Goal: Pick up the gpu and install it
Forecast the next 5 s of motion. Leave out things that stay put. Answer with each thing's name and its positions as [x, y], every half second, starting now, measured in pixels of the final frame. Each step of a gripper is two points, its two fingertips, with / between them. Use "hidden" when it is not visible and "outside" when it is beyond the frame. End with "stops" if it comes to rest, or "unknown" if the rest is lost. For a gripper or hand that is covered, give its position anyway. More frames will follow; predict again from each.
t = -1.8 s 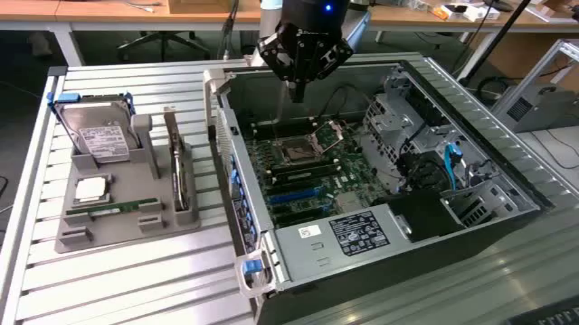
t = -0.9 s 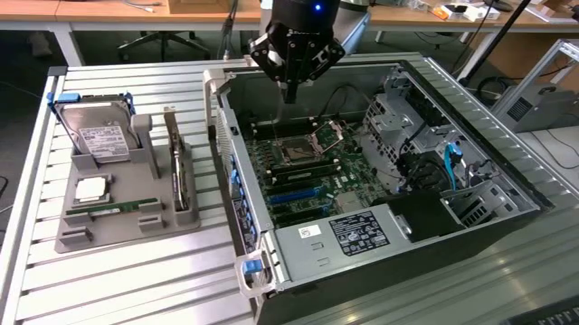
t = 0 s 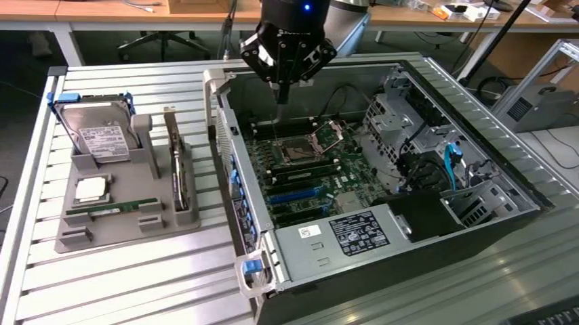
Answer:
gripper: [280, 99]/[280, 99] [278, 99]/[278, 99] [276, 99]/[276, 99] [274, 100]/[273, 100] [272, 100]/[271, 100] [268, 100]/[268, 100] [266, 100]/[265, 100] [264, 101]/[263, 101] [261, 101]/[261, 101] [259, 101]/[258, 101] [257, 101]/[256, 101]

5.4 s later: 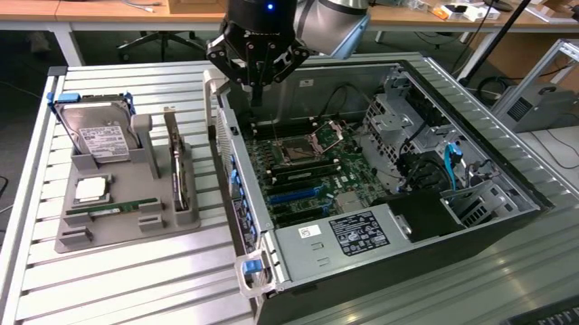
gripper: [255, 101]/[255, 101] [253, 102]/[252, 102] [250, 102]/[249, 102] [247, 102]/[247, 102] [245, 102]/[244, 102] [242, 103]/[242, 103] [238, 103]/[238, 103] [236, 103]/[236, 103] [234, 104]/[233, 104] [230, 104]/[230, 104] [228, 104]/[228, 104]

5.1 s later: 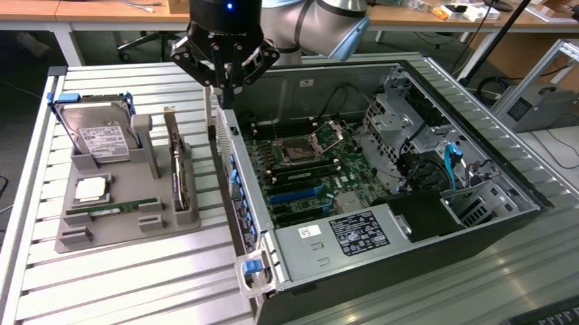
gripper: [228, 104]/[227, 104] [225, 104]/[225, 104] [224, 104]/[223, 105] [222, 105]/[222, 105] [220, 105]/[220, 105] [218, 105]/[218, 105] [216, 105]/[216, 105] [214, 106]/[213, 106] [212, 106]/[211, 106] [209, 106]/[208, 106] [207, 106]/[206, 106]

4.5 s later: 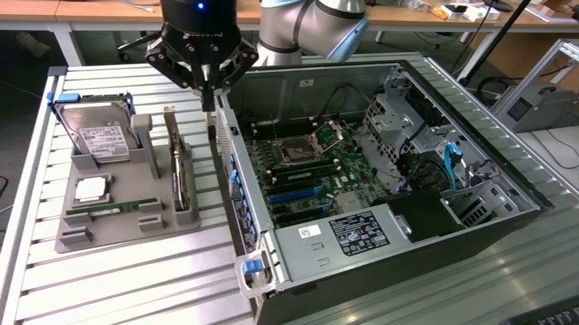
gripper: [209, 106]/[208, 106] [207, 106]/[206, 106] [204, 107]/[204, 107] [203, 107]/[202, 107] [201, 107]/[200, 107] [198, 107]/[197, 107] [195, 107]/[195, 107] [193, 108]/[192, 108] [191, 108]/[191, 108] stops

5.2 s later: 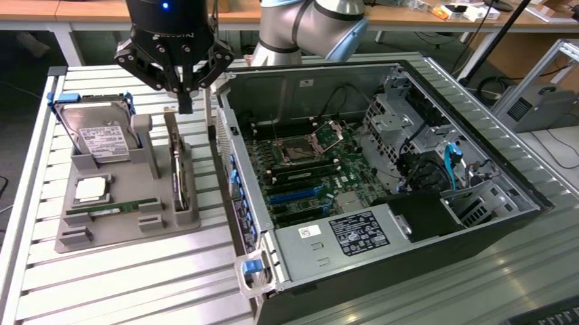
gripper: [186, 108]/[186, 108] [184, 109]/[183, 109] [181, 109]/[181, 109] [179, 109]/[178, 109] [177, 110]/[176, 110] [175, 110]/[174, 110] [172, 110]/[172, 110] [169, 110]/[169, 110] [167, 111]/[167, 111] [164, 111]/[163, 111] [161, 111]/[161, 111]

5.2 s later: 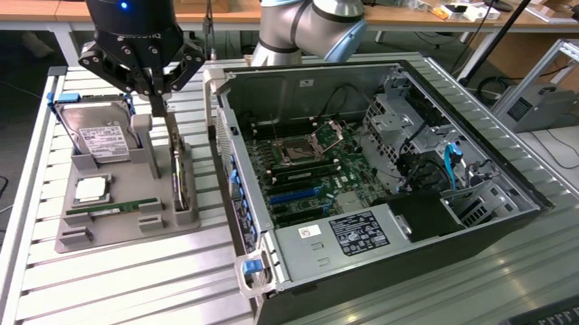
gripper: [161, 111]/[160, 111] [157, 112]/[157, 112] [155, 112]/[155, 112] [153, 112]/[152, 112] [150, 113]/[150, 113] [148, 113]/[148, 113] [146, 113]/[146, 113] stops

